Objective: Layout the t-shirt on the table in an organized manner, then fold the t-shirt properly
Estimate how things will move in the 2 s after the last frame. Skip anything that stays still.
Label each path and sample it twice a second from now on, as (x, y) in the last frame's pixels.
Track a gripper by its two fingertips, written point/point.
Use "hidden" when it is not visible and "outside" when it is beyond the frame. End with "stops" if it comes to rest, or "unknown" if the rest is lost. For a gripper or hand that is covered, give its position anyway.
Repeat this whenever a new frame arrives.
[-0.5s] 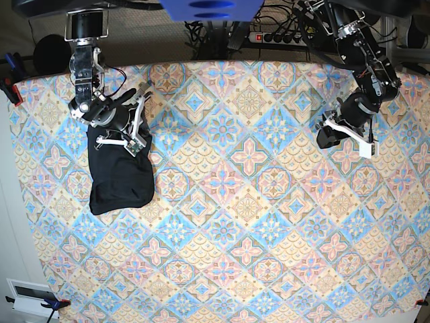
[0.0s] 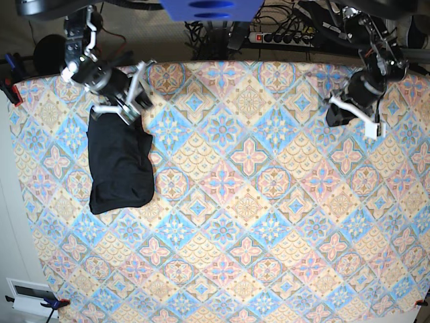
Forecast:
robot's left gripper: (335, 124)/(329, 125) (367, 63)/(366, 63) (362, 7)/(362, 7) (311, 7)/(311, 7) (274, 6)/(273, 6)
robot's right gripper: (143, 99)/(143, 99) (101, 48)/(101, 48) outside outside (145, 17)/(145, 17)

